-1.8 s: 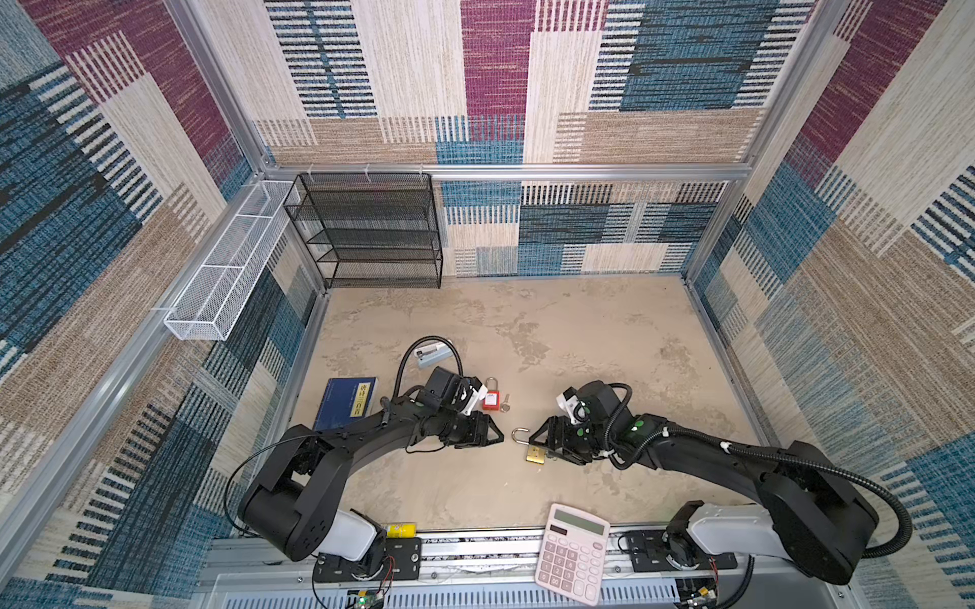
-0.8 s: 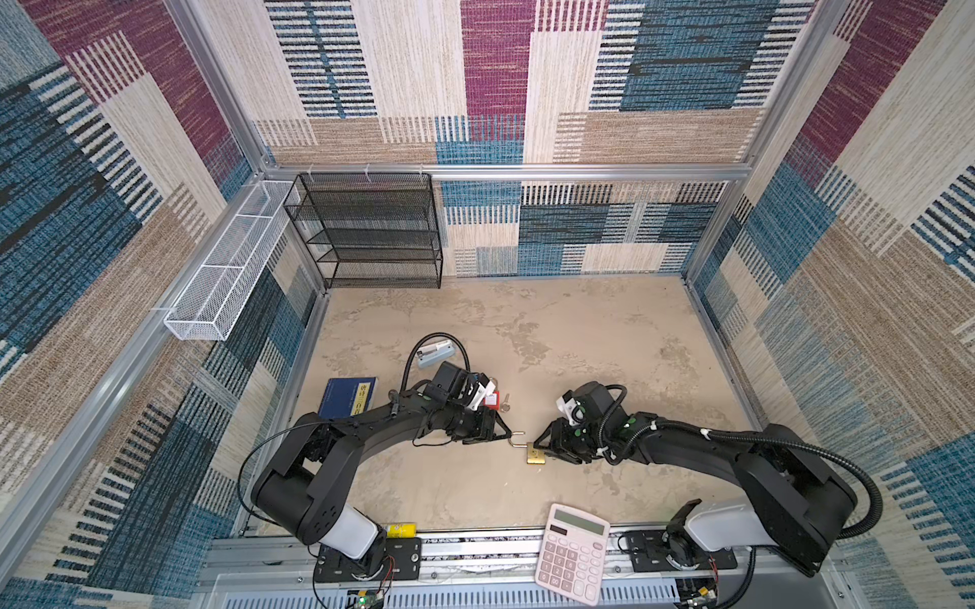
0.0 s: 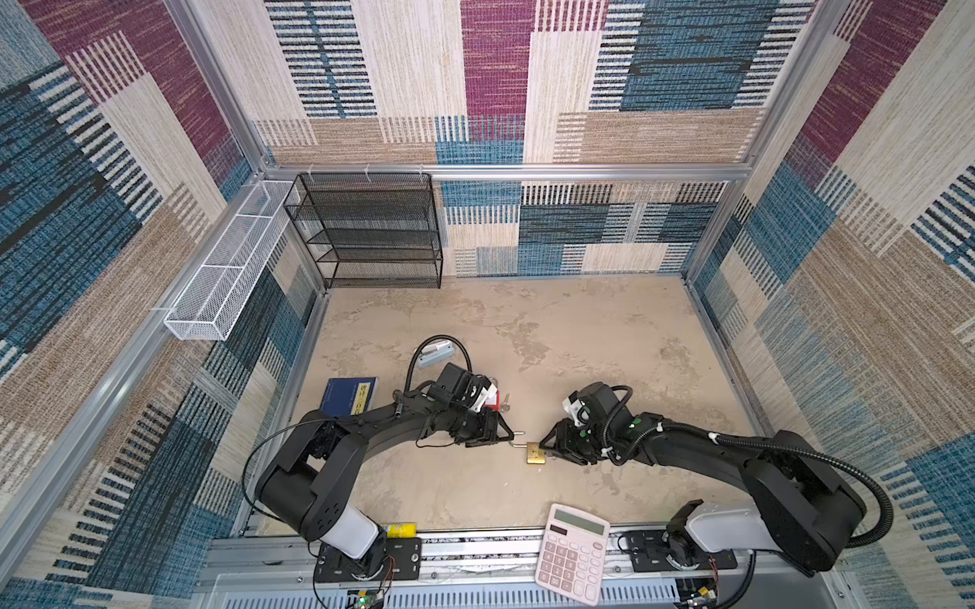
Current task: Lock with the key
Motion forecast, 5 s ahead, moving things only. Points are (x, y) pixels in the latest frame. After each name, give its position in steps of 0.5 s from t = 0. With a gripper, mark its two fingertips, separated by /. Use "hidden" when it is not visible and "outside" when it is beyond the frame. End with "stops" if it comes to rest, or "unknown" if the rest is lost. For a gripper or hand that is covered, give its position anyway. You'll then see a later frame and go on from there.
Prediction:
brass padlock: (532, 449) (532, 448) (532, 448) (530, 446) (530, 446) (530, 446) (530, 445) (529, 440) (529, 411) (534, 344) (531, 308)
small silver key: (550, 455) (550, 455) (550, 455) (547, 455) (546, 455) (545, 455) (545, 456) (545, 452) (548, 423) (556, 353) (554, 316)
robot's left gripper: (498, 441)/(513, 438) (502, 442)/(516, 438) (510, 442)/(522, 439) (511, 440)/(522, 437) (510, 439)/(523, 436) (512, 437)/(526, 434) (515, 436)/(526, 433) (522, 434)/(523, 433) (527, 404)/(528, 404) (531, 337)/(533, 337) (523, 303)/(524, 303)
robot's right gripper: (540, 446)/(553, 453) (539, 449)/(551, 455) (539, 449)/(551, 455) (538, 449)/(550, 455) (538, 449)/(549, 455) (538, 449)/(549, 455) (538, 450)/(549, 456) (540, 447)/(552, 454) (551, 399)/(568, 401) (565, 374)/(588, 344) (552, 340)/(572, 295)

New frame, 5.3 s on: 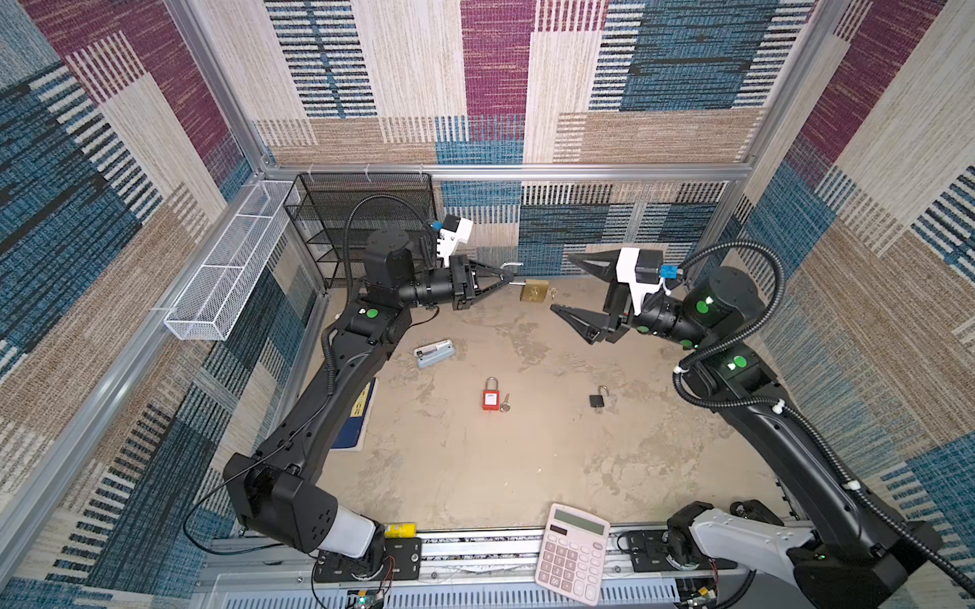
robot's left gripper: (512, 278)/(513, 277) (506, 267)/(506, 266) (505, 266)/(505, 265) (505, 265)/(506, 264) (504, 266)/(504, 263) (474, 269)/(478, 261) (484, 259)/(484, 258) (490, 272)/(490, 272) (496, 284)/(496, 284) (483, 290)/(489, 289) (488, 291)/(492, 300)
robot's right gripper: (552, 304)/(568, 258) (553, 282)/(558, 248) (542, 281)/(541, 260) (531, 280)/(529, 266) (525, 278)/(525, 274) (528, 275)/(528, 269) (525, 286)/(524, 280) (518, 289)/(516, 283) (517, 283)/(516, 276) (533, 282)/(532, 274) (539, 288)/(536, 281)

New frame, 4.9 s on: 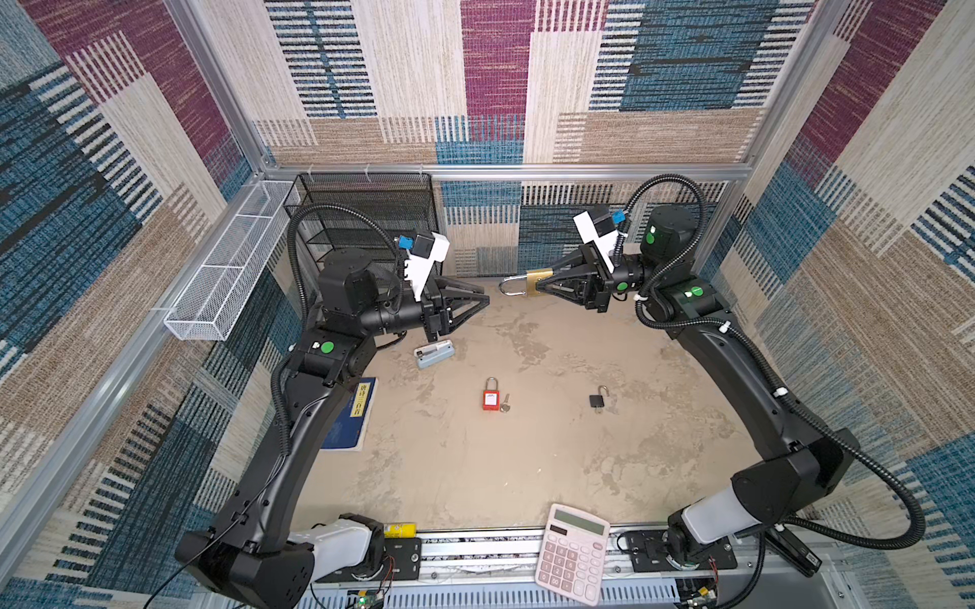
robot's left gripper: (483, 291)/(488, 300) (507, 292)/(510, 304) (511, 290)/(512, 294) (511, 289)/(511, 290) (515, 288)/(516, 290) (518, 284)/(518, 285) (520, 275)/(521, 277) (522, 278)/(522, 279) (526, 281)/(526, 283) (517, 267)/(521, 285) (524, 274)/(526, 282)

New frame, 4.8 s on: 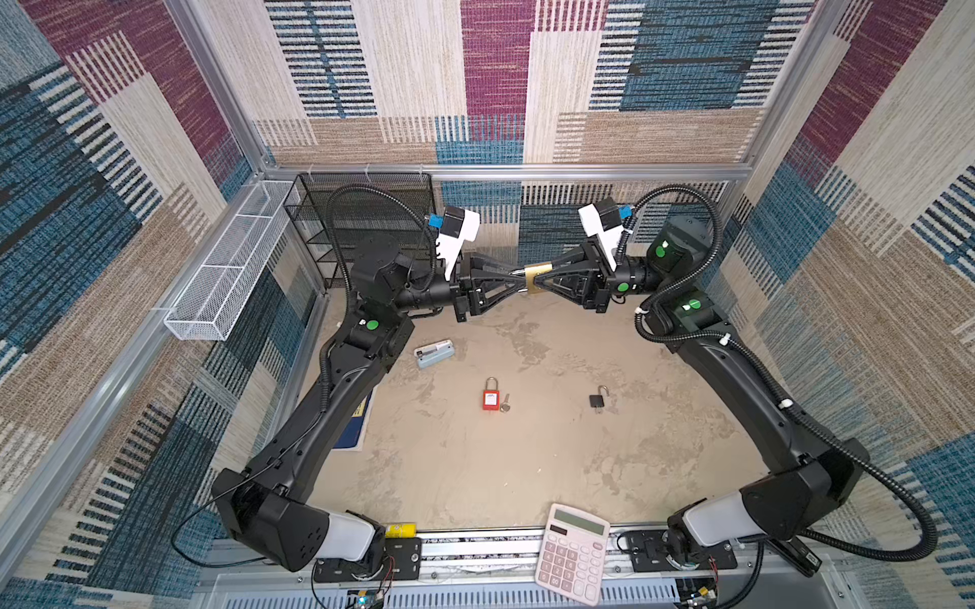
brass padlock: (533, 279) (535, 275) (536, 273) (535, 277) (535, 279) (533, 279) (530, 279) (529, 288) (534, 330) (534, 368) (529, 391)
small silver key: hidden hidden (559, 270) (558, 274) (558, 276) (558, 276) (565, 275) (583, 278) (597, 297) (608, 310) (613, 312)
robot's left gripper: (522, 272)/(524, 282) (526, 277)/(527, 279) (525, 277)/(525, 278) (524, 281)/(525, 283) (524, 281)/(524, 283) (524, 281)/(524, 283) (518, 281)/(519, 283) (517, 289)/(518, 290) (526, 325)/(526, 326) (533, 370)/(533, 371) (529, 389)/(529, 390)
robot's right gripper: (535, 279)/(533, 272) (537, 275)/(535, 268) (546, 287)/(542, 264) (556, 282)/(552, 264) (558, 277)/(555, 266) (558, 275)/(557, 272) (571, 274)/(570, 272) (589, 281)/(589, 279) (602, 304)/(604, 303) (612, 314)/(613, 313) (619, 314)/(620, 313)

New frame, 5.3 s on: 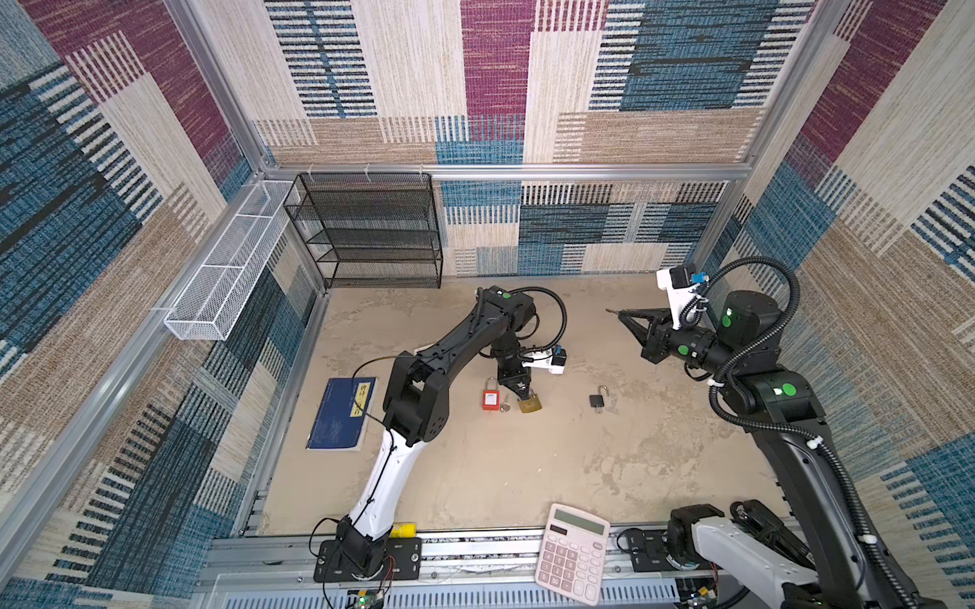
small silver key: (615, 312) (613, 317) (610, 323) (609, 324) (609, 324) (611, 326) (619, 336) (606, 352) hidden hidden hidden
robot's left gripper: (526, 396)/(526, 397) (521, 403)/(521, 404) (521, 403)/(521, 404) (523, 392)/(522, 395) (523, 381)/(522, 391) (527, 363)/(527, 375) (519, 342)/(522, 354) (482, 353)/(493, 363) (459, 380)/(473, 387) (456, 391)/(471, 398) (453, 387)/(469, 394)
robot's right gripper: (620, 314)/(621, 314) (618, 320)/(619, 319) (615, 326)/(616, 325) (614, 327)/(615, 326) (614, 326)/(615, 326) (616, 325)/(617, 324) (622, 338)/(624, 337) (589, 374)/(590, 372) (557, 392)/(558, 391) (543, 394)/(544, 393) (540, 390)/(540, 388)

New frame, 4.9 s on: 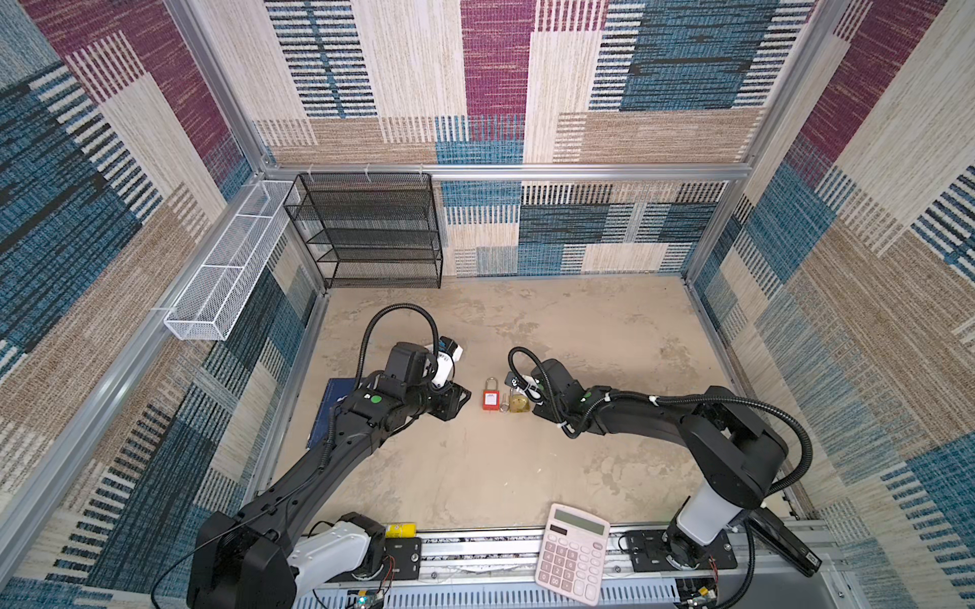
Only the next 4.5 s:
robot's right gripper: (540, 390)/(541, 388) (536, 390)/(537, 388) (534, 397)/(538, 387) (534, 369)/(535, 368) (535, 377)/(535, 377) (540, 392)/(541, 391) (540, 400)/(540, 400) (561, 376)/(570, 372) (588, 390)/(607, 389) (590, 401)/(609, 401)

